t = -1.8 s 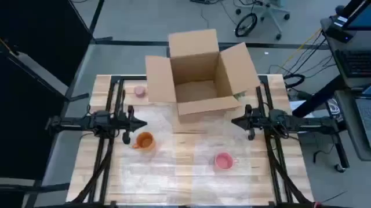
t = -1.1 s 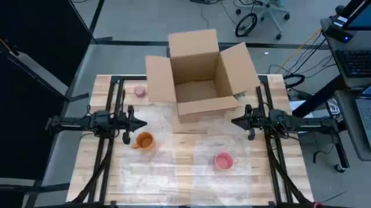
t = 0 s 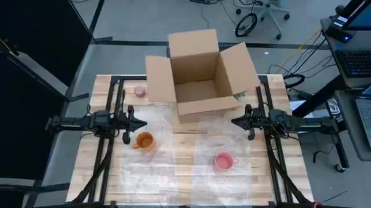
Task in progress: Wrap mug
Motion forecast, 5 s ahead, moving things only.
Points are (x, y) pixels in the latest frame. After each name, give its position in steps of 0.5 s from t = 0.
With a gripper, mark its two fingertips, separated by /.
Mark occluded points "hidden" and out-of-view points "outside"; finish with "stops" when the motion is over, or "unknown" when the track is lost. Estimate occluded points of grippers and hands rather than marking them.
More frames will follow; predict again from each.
left gripper: (147, 123)/(147, 124) (147, 122)/(147, 123) (147, 121)/(147, 122) (147, 120)/(147, 121) (147, 119)/(147, 120) (147, 119)/(147, 120) (147, 118)/(147, 119) (147, 117)/(147, 118) (146, 116)/(146, 117) stops
right gripper: (231, 120)/(231, 121) (236, 112)/(236, 113) (240, 106)/(240, 109) (238, 113)/(235, 117) (238, 116)/(235, 122) (240, 122)/(237, 128) (239, 126)/(236, 133) (235, 123)/(232, 128) (233, 130)/(231, 134) (230, 137)/(229, 139) (227, 148)/(227, 150)

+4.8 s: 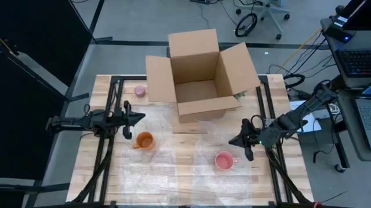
bubble wrap sheet: (222, 162) (222, 166) (221, 170) (221, 172) stops
left gripper: (146, 114)/(146, 116) (146, 114)/(146, 115) (146, 114)/(146, 115) (146, 114)/(146, 115) (147, 115)/(147, 116) (156, 120)/(156, 121) (165, 125)/(165, 126) (184, 144)/(184, 145) (197, 153)/(197, 154) (199, 156)/(198, 157) (199, 156)/(198, 157)
right gripper: (228, 142)/(228, 143) (226, 159)/(226, 160) (224, 174)/(224, 175) (227, 180)/(227, 181) (230, 176)/(230, 179) (230, 174)/(230, 179) (231, 172)/(231, 179) (232, 172)/(232, 179) (236, 173)/(236, 180) (238, 171)/(239, 178) (234, 168)/(234, 173)

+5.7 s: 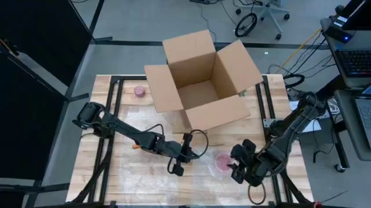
left gripper: (199, 157)/(198, 158) (199, 157)/(198, 158) (199, 157)/(198, 158) (199, 157)/(198, 158) (199, 157)/(198, 158) (200, 158)/(199, 159) (205, 163)/(205, 164) (214, 165)/(214, 166) (219, 164)/(218, 165) stops
right gripper: (228, 164)/(228, 166) (222, 167)/(223, 169) (219, 166)/(220, 168) (215, 163)/(216, 165) (211, 159)/(212, 161) (210, 158)/(211, 161) (211, 159)/(212, 162) (213, 160)/(214, 163) (216, 161)/(217, 164) stops

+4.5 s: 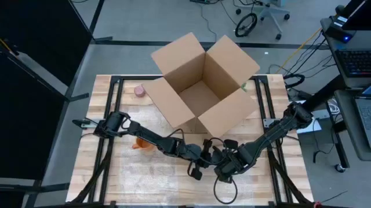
left gripper: (219, 164)/(219, 165) (219, 164)/(219, 165) (219, 164)/(219, 165) (219, 164)/(219, 165) (219, 164)/(219, 165) (219, 164)/(219, 165) (219, 163)/(218, 164) (219, 161)/(219, 162) (219, 156)/(218, 157) (210, 142)/(210, 143) (202, 128)/(202, 129)
right gripper: (217, 162)/(218, 165) (217, 162)/(218, 165) (217, 161)/(218, 164) (216, 161)/(217, 163) (215, 160)/(217, 163) (216, 160)/(217, 163) (218, 161)/(219, 164) (222, 162)/(223, 167) (225, 163)/(227, 170) (225, 164)/(228, 171) (225, 165)/(229, 172)

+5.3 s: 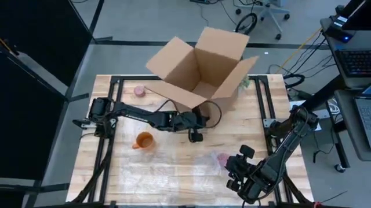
cardboard box: (203, 76) (214, 80) (214, 83) stops
left gripper: (210, 118)/(210, 119) (212, 129)/(212, 130) (214, 158)/(213, 159) (217, 164)/(217, 165) (217, 165)/(216, 166) (213, 167)/(212, 169) (208, 166)/(208, 168) (208, 164)/(208, 166) (209, 164)/(208, 166) (211, 165)/(209, 168) (214, 170)/(212, 171)
right gripper: (225, 166)/(229, 174) (225, 167)/(229, 174) (225, 167)/(229, 174) (228, 169)/(231, 176) (225, 165)/(228, 171) (219, 162)/(222, 169) stops

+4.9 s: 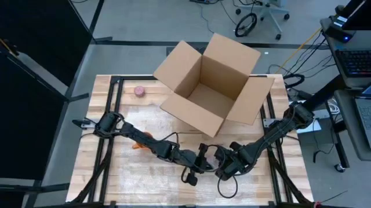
left gripper: (214, 169)/(213, 170) (212, 173)/(211, 175) (214, 170)/(213, 171) (217, 166)/(216, 168) (219, 164)/(218, 165) stops
right gripper: (218, 161)/(220, 168) (218, 161)/(220, 168) (218, 161)/(220, 168) (218, 161)/(220, 168) (219, 160)/(221, 167) (222, 158)/(224, 164) (225, 156)/(227, 162) (227, 156)/(229, 161) (228, 156)/(230, 160) (226, 155)/(227, 159) (222, 156)/(223, 160)

